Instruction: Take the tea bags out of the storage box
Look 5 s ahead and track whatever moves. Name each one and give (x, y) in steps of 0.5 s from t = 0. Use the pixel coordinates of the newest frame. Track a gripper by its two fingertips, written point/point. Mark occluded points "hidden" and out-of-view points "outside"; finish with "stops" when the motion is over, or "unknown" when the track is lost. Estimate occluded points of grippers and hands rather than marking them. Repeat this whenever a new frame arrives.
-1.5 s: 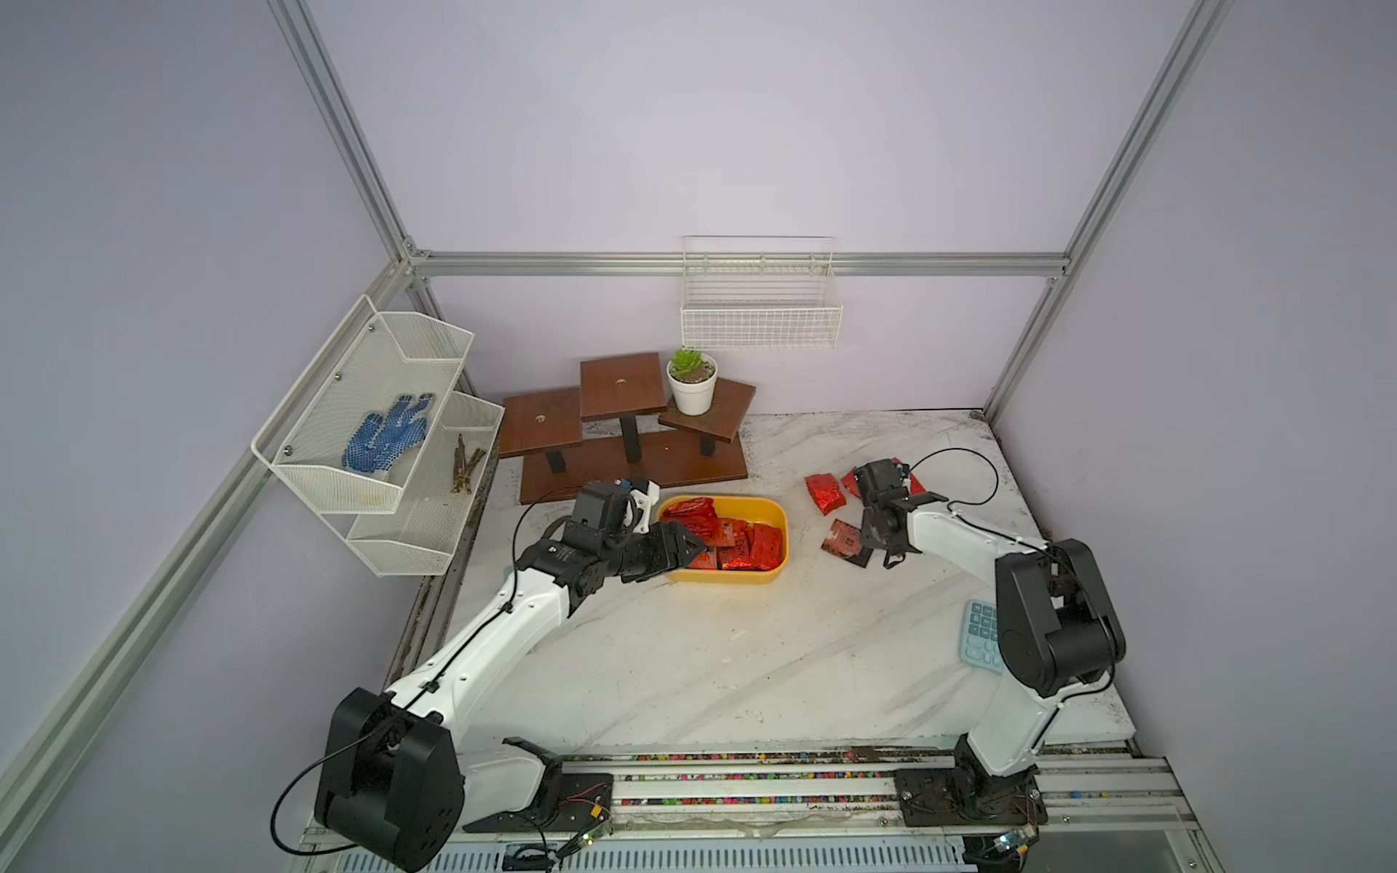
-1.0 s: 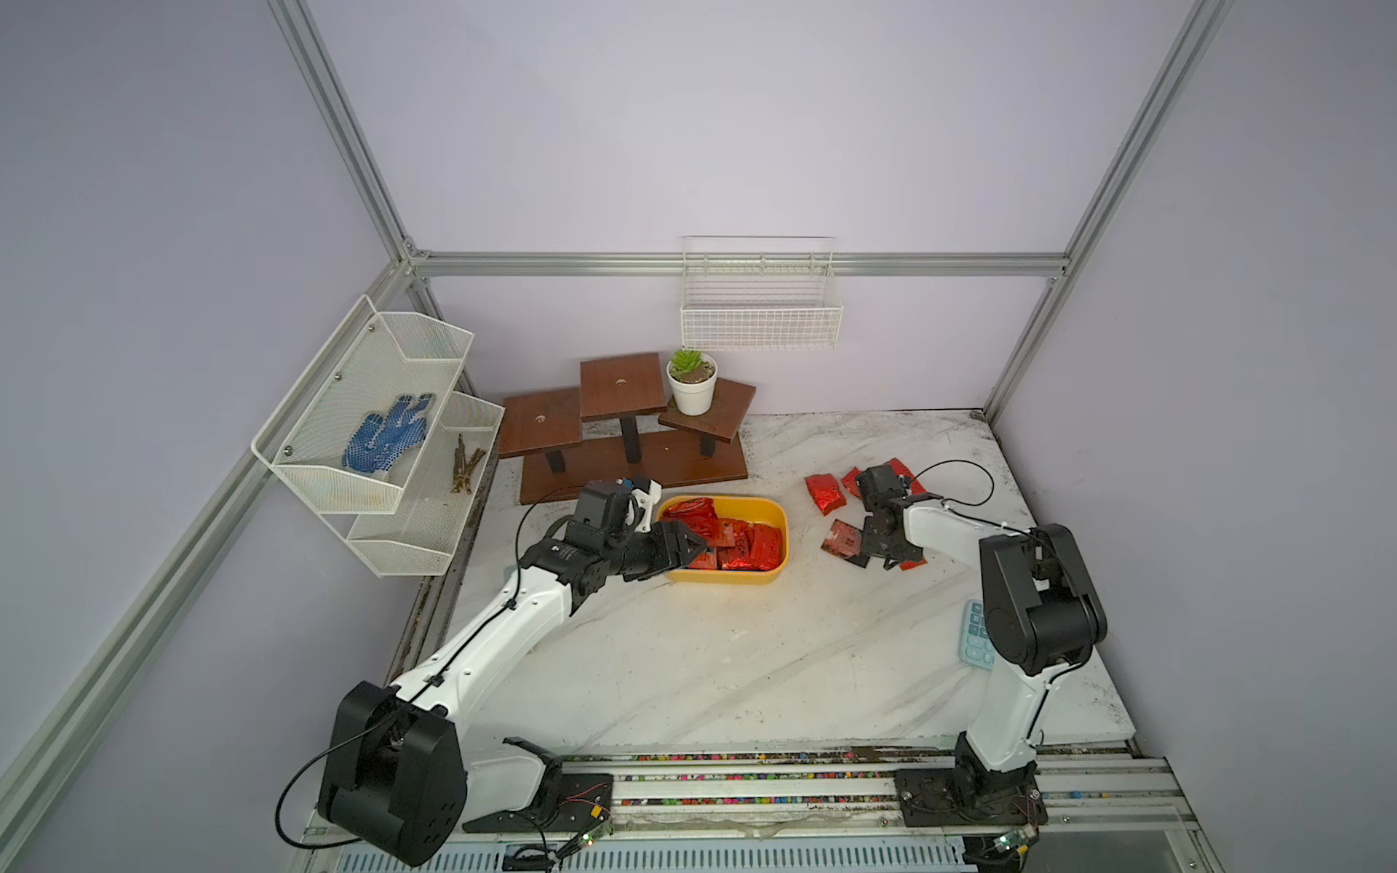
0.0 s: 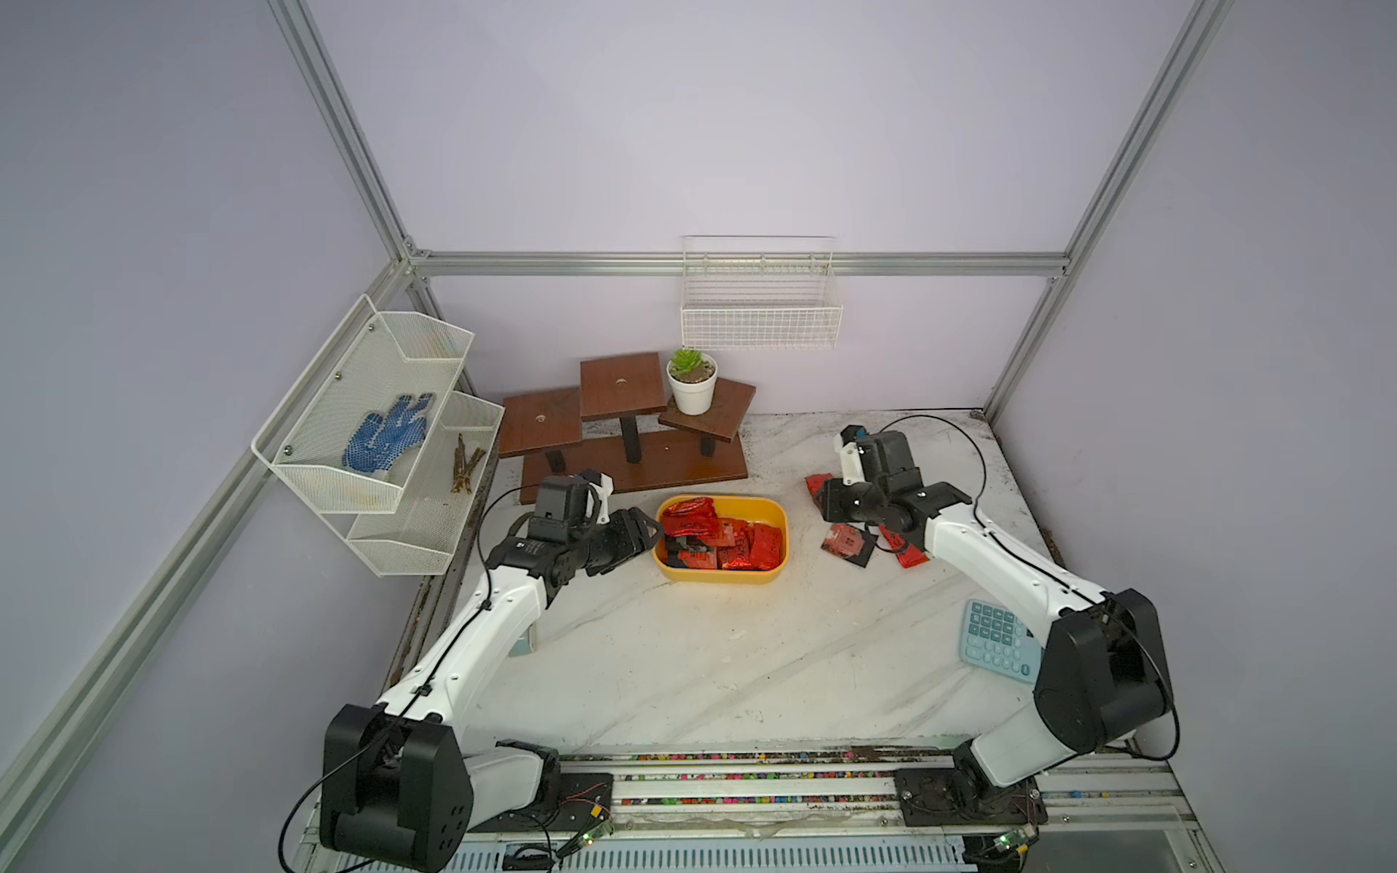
red tea bag: (696, 519) (696, 519) (696, 519) (695, 520) (691, 522) (690, 520) (701, 517) (760, 508) (853, 494) (907, 505) (922, 519)
robot's left gripper: (637, 544)/(664, 530) (613, 577)/(637, 558) (614, 588)/(636, 568) (616, 588)/(638, 568) (616, 588)/(638, 568) (616, 588)/(638, 568) (618, 572)/(640, 553) (663, 569)/(688, 556) (717, 568)/(743, 559) stops
robot's right gripper: (815, 499)/(829, 499) (704, 526)/(721, 513) (701, 538)/(715, 523) (697, 536)/(709, 523) (693, 535)/(697, 531) (693, 535)/(694, 534) (711, 530)/(712, 528) (768, 522)/(769, 521) (863, 499)/(865, 499) (913, 513)/(914, 513) (919, 520)/(922, 520)

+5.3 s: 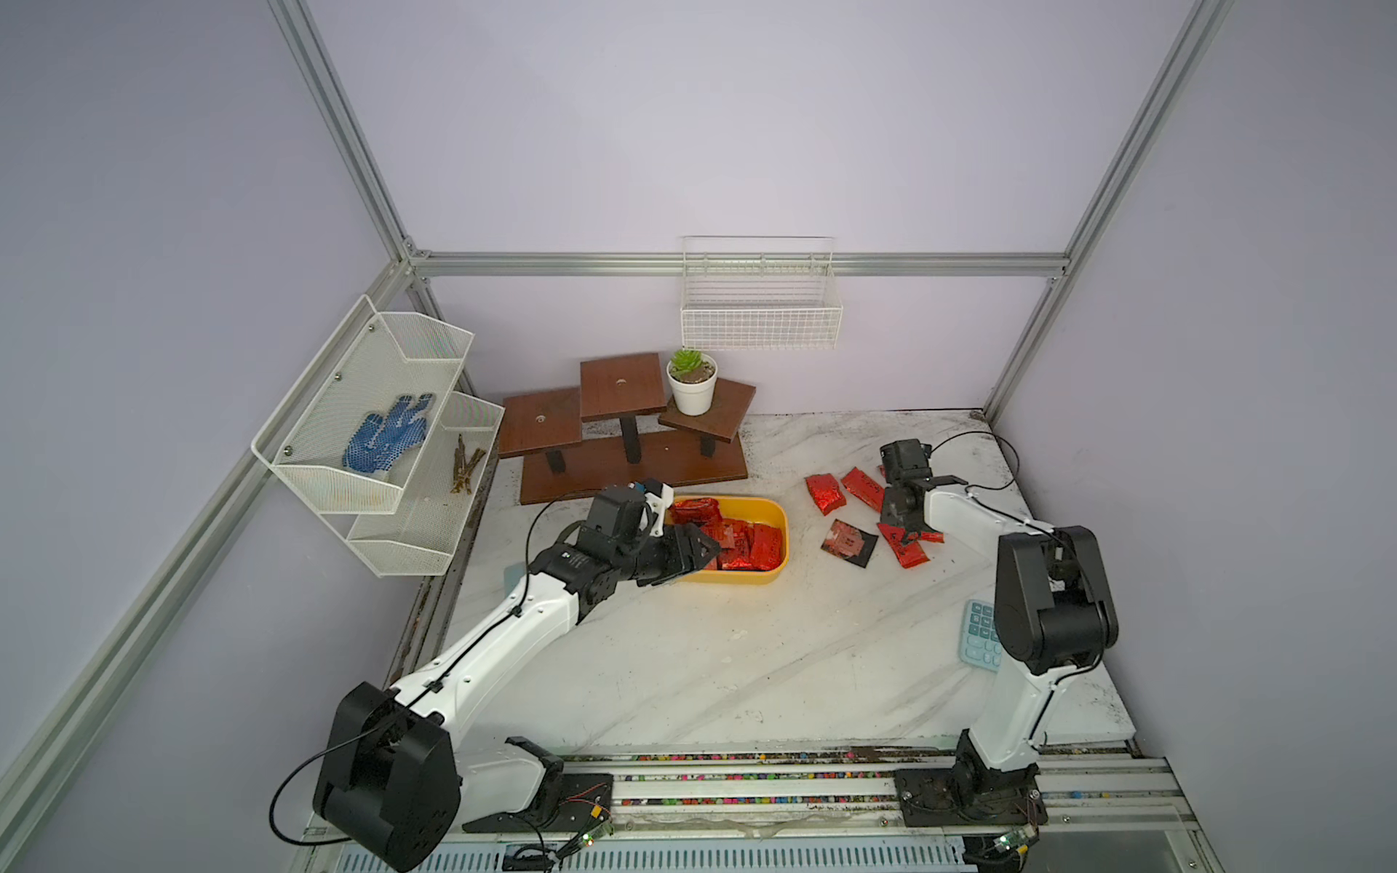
red tea bag: (694, 511) (694, 511) (694, 511) (694, 511) (694, 511) (692, 512) (690, 503) (714, 499) (774, 517) (824, 551) (823, 584)
robot's left gripper: (693, 558)/(720, 548) (645, 553)/(671, 539) (617, 571)/(642, 553) (611, 587)/(636, 568) (612, 587)/(637, 568) (613, 588)/(638, 568) (614, 586)/(638, 567) (615, 585)/(639, 566) (656, 570)/(680, 555) (669, 567)/(693, 553) (667, 567)/(692, 553)
robot's right gripper: (907, 512)/(927, 515) (842, 485)/(861, 487) (744, 510)/(760, 505) (712, 507)/(727, 502) (699, 502)/(712, 497) (702, 501)/(703, 501) (704, 503)/(705, 503) (718, 484)/(719, 484) (811, 504)/(812, 504) (849, 550)/(850, 551) (849, 596)/(849, 597)

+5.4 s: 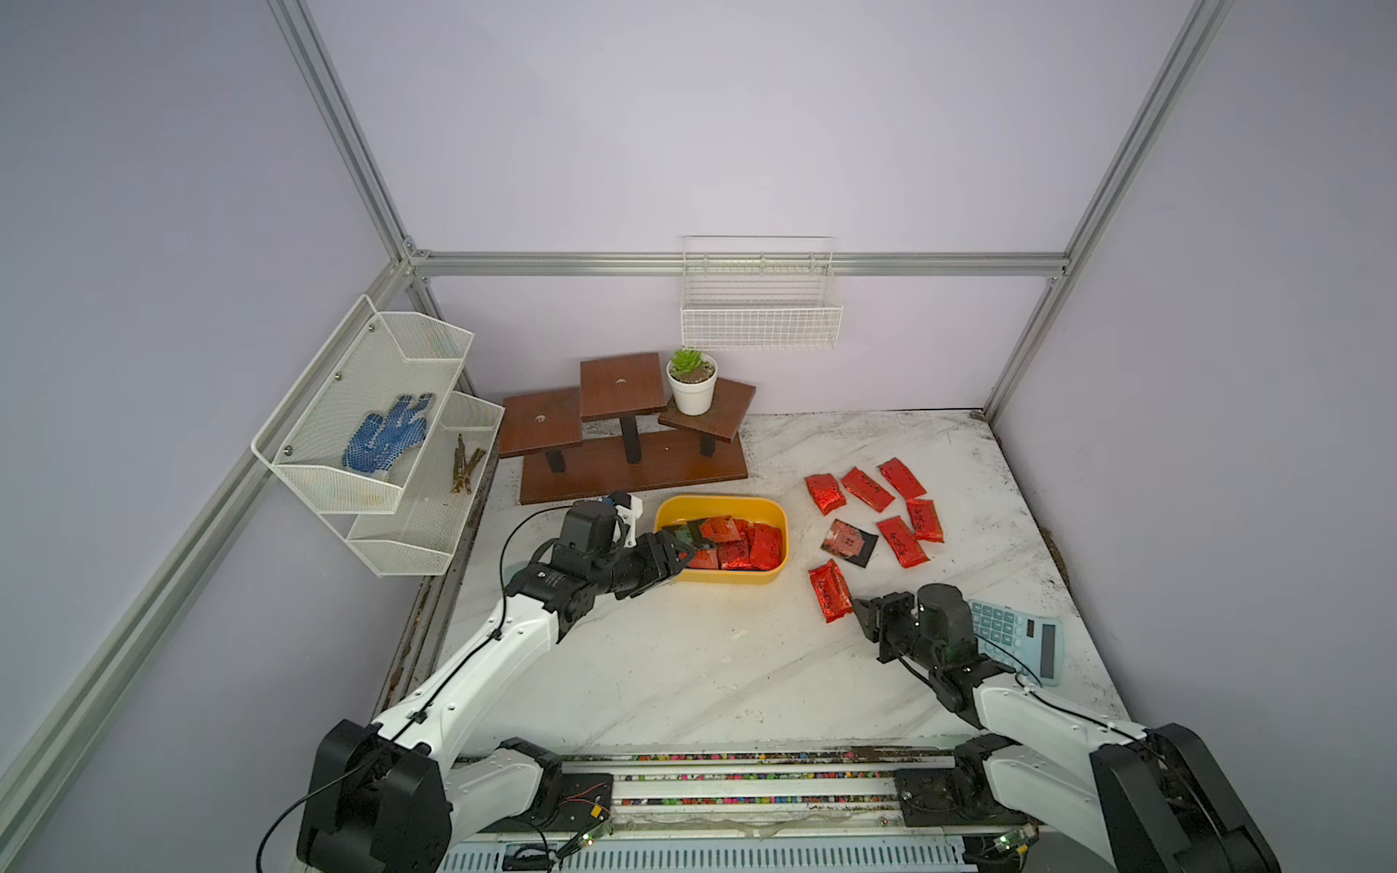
black tea bag: (683, 539) (683, 539) (683, 539) (683, 539) (683, 539) (683, 539) (683, 539) (683, 538) (683, 536) (698, 534) (721, 532)
robot's left gripper: (669, 566)/(694, 552) (670, 565)/(694, 551) (661, 563)/(688, 552) (650, 553)/(680, 545) (641, 560)/(662, 541) stops
robot's right gripper: (855, 603)/(855, 604) (859, 591)/(860, 620) (847, 522)/(856, 536) (736, 519)/(755, 514) (717, 558)/(734, 543) (717, 551)/(731, 537) (722, 533)/(726, 529) (720, 545)/(730, 535) (720, 543)/(732, 531) (719, 522)/(720, 521) (726, 521)/(728, 520)

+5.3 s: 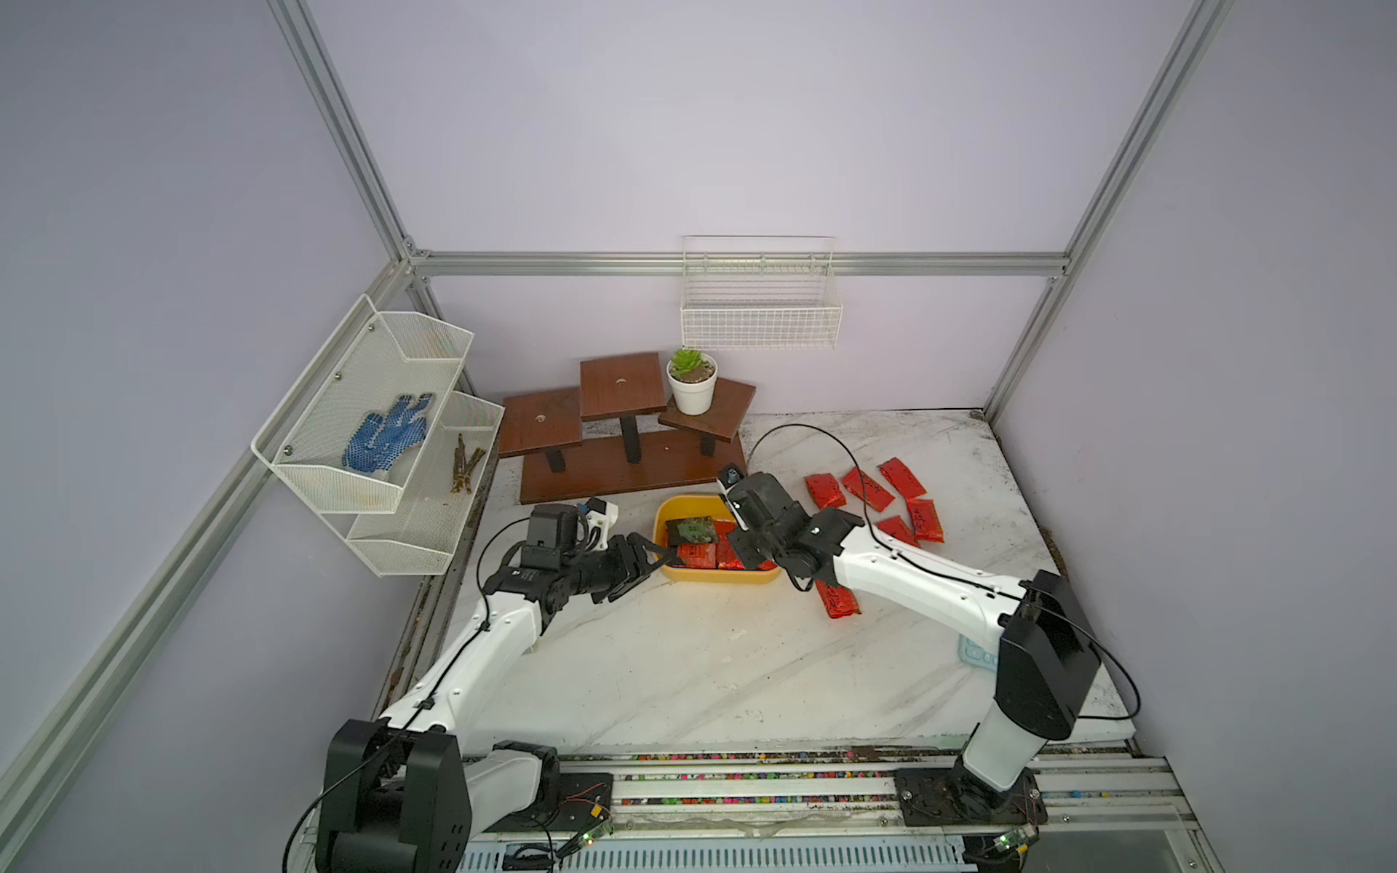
black tea bag: (736, 530) (797, 565) (788, 616) stops
robot's left gripper: (649, 572)/(669, 555) (666, 582)/(689, 568) (664, 580)/(687, 565) (664, 583)/(688, 567) (649, 561)/(672, 544) (632, 558)/(655, 541) (614, 580)/(634, 559) (615, 575)/(633, 554) (616, 584)/(634, 563) (615, 582)/(634, 562) (633, 581)/(654, 563)
robot's right gripper: (746, 524)/(747, 523) (807, 573)/(808, 573) (799, 640)/(800, 640) (804, 630)/(814, 629) (799, 592)/(817, 590) (734, 553)/(751, 547) (693, 560)/(710, 546) (690, 550)/(705, 535) (692, 537)/(699, 529) (696, 532)/(697, 531) (723, 526)/(724, 525)

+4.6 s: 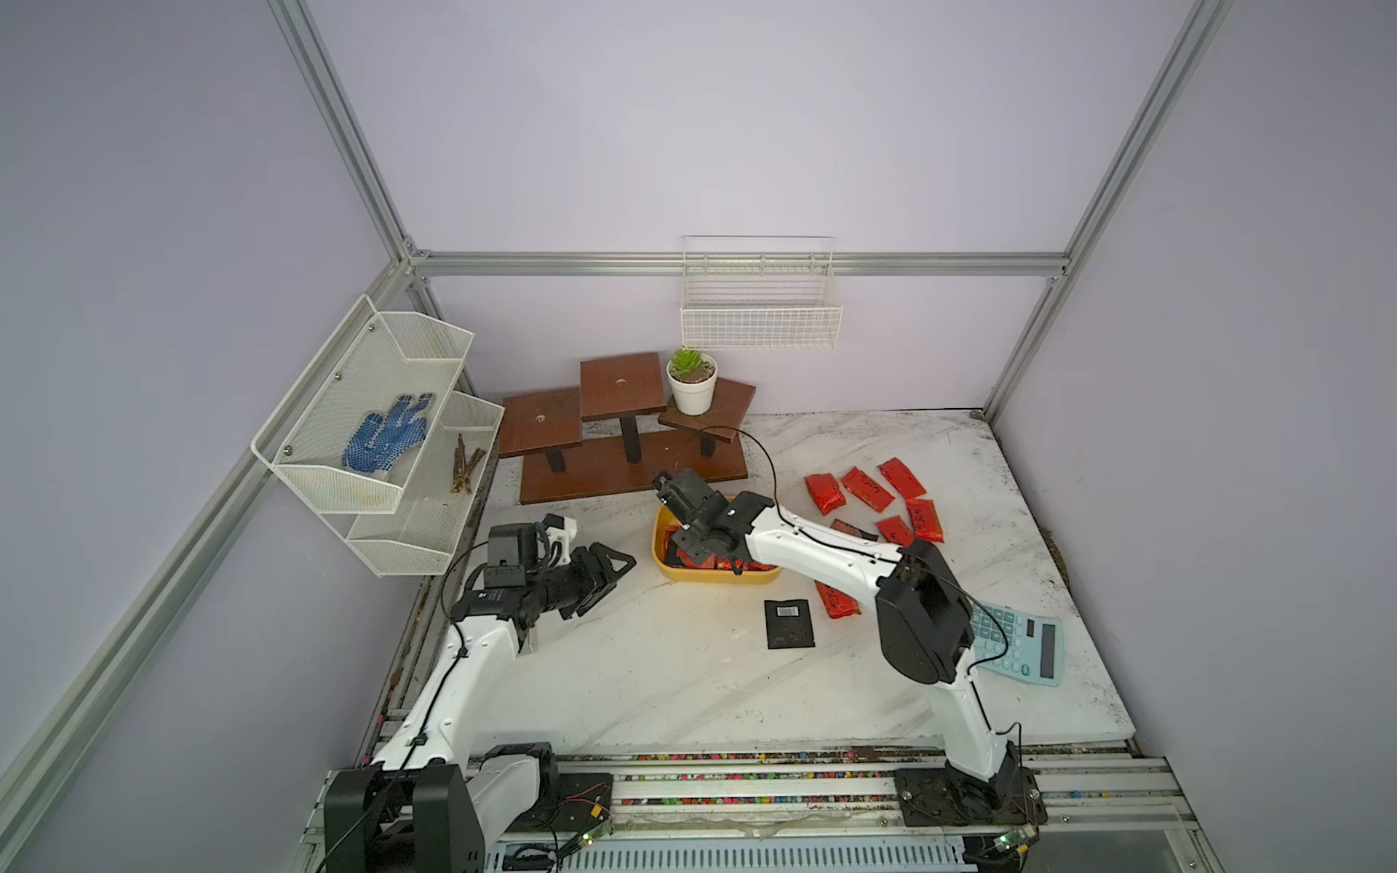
black tea bag: (688, 533) (719, 544) (748, 599) (749, 629) stops
robot's left gripper: (616, 581)/(634, 561) (639, 580)/(661, 563) (658, 584)/(682, 569) (654, 577)/(678, 562) (652, 579)/(677, 563) (651, 579)/(676, 563) (633, 563)/(654, 544) stops
robot's right gripper: (698, 527)/(699, 526) (736, 536)/(737, 536) (769, 595)/(770, 594) (765, 646)/(766, 646) (758, 645)/(759, 645) (774, 626)/(789, 626) (735, 567)/(756, 562) (687, 557)/(708, 550) (689, 541)/(712, 534) (686, 546)/(707, 540) (680, 554)/(699, 549)

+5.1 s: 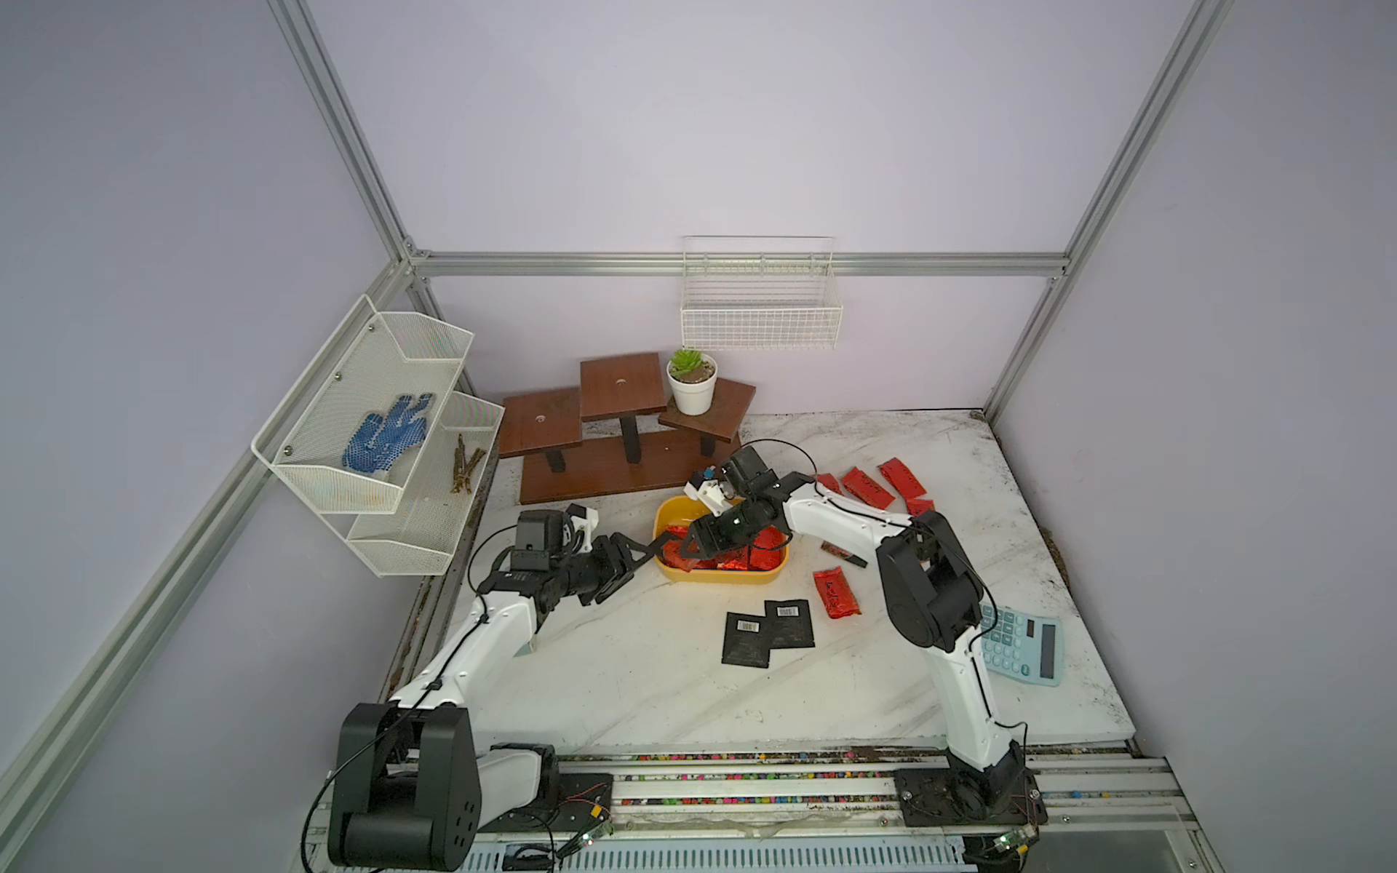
orange and black tea bag: (679, 548) (679, 548) (679, 548) (679, 548) (679, 548) (685, 544) (689, 572) (695, 629) (692, 640) stops
robot's left gripper: (633, 572)/(652, 553) (635, 573)/(651, 557) (639, 564)/(653, 549) (647, 553)/(658, 541) (661, 542)/(661, 542) (665, 537)/(666, 536) (673, 557)/(673, 556) (686, 618)/(687, 618) (675, 636)/(676, 636) (640, 621)/(670, 617) (631, 583)/(662, 580)
robot's right gripper: (680, 555)/(699, 549) (679, 556)/(698, 550) (680, 556)/(697, 551) (680, 556)/(697, 551) (681, 556)/(698, 551) (719, 534)/(739, 529) (740, 545)/(760, 540) (752, 556)/(771, 550) (756, 559)/(776, 553) (759, 553)/(780, 548) (756, 538)/(775, 534)

